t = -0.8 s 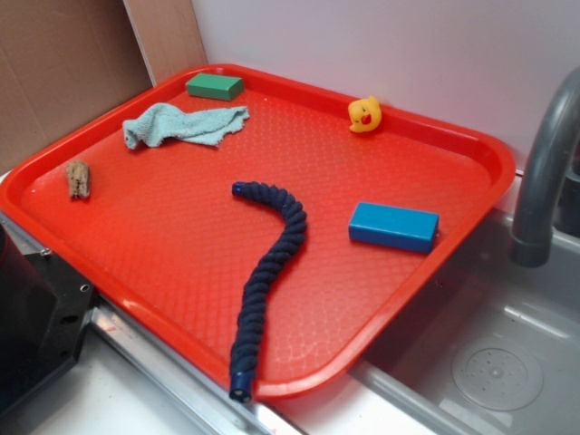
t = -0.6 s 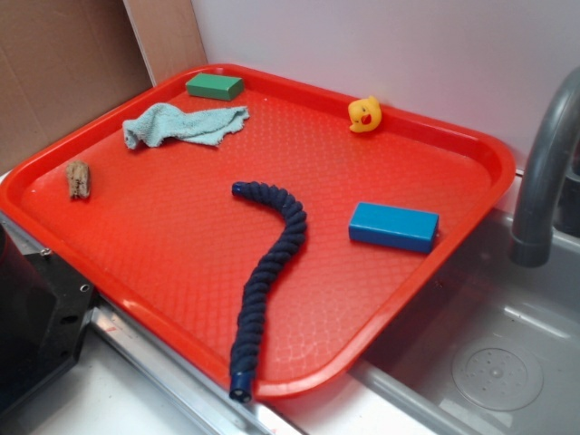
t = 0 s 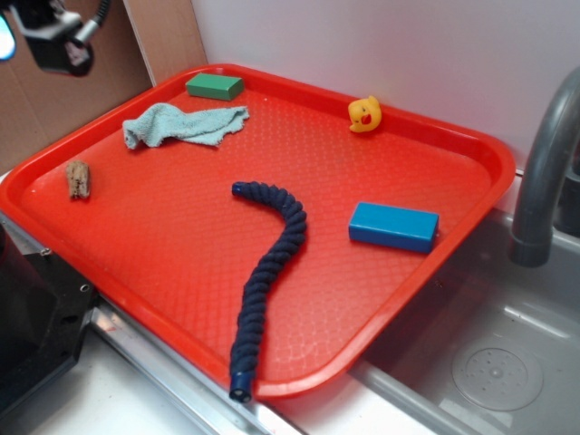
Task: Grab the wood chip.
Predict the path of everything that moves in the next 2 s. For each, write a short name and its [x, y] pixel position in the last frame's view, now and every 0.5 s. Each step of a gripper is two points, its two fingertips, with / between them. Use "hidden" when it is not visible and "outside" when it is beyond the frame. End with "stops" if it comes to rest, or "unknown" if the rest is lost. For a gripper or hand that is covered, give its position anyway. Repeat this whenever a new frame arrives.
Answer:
robot's right gripper: [9, 69]/[74, 79] [32, 157]/[102, 151] [65, 185]/[127, 180] [73, 184]/[121, 181] [103, 179]/[132, 178]

